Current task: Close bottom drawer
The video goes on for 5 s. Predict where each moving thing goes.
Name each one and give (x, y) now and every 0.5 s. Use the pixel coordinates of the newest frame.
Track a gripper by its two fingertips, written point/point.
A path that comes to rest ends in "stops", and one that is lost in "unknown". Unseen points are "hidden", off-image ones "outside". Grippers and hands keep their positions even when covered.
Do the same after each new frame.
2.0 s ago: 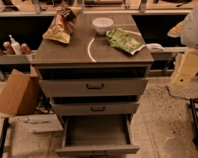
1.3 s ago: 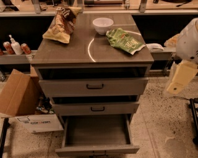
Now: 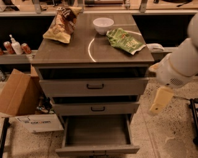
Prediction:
robot gripper with yellow fingers: (149, 69)/(151, 113) (138, 79)/(140, 121) (127, 89)/(130, 128) (126, 105)/(133, 142) (121, 120)/(130, 153) (121, 123)/(130, 156) (119, 130)/(127, 157) (119, 142)/(122, 154) (119, 151)/(120, 154) (119, 154)/(122, 157) (119, 156)/(122, 157)

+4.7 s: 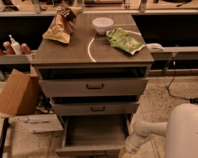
grey drawer with black handle: (97, 135) (97, 135) (97, 135) (97, 134) (97, 131) (97, 130) (97, 129) (97, 128) (97, 126) (97, 124) (97, 123)
robot gripper with yellow fingers: (119, 156)/(122, 157) (119, 156)/(122, 157) (119, 157)/(122, 157) (118, 156)/(120, 157) (117, 155)/(119, 157) (117, 152)/(118, 155) (116, 149)/(118, 152) (116, 146)/(118, 149) (115, 142)/(116, 145) (114, 138)/(115, 141) (113, 135)/(115, 138)

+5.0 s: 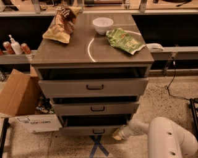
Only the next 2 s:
robot gripper with yellow fingers: (113, 135)/(115, 138) (113, 133)/(115, 136) (113, 130)/(115, 133) stops

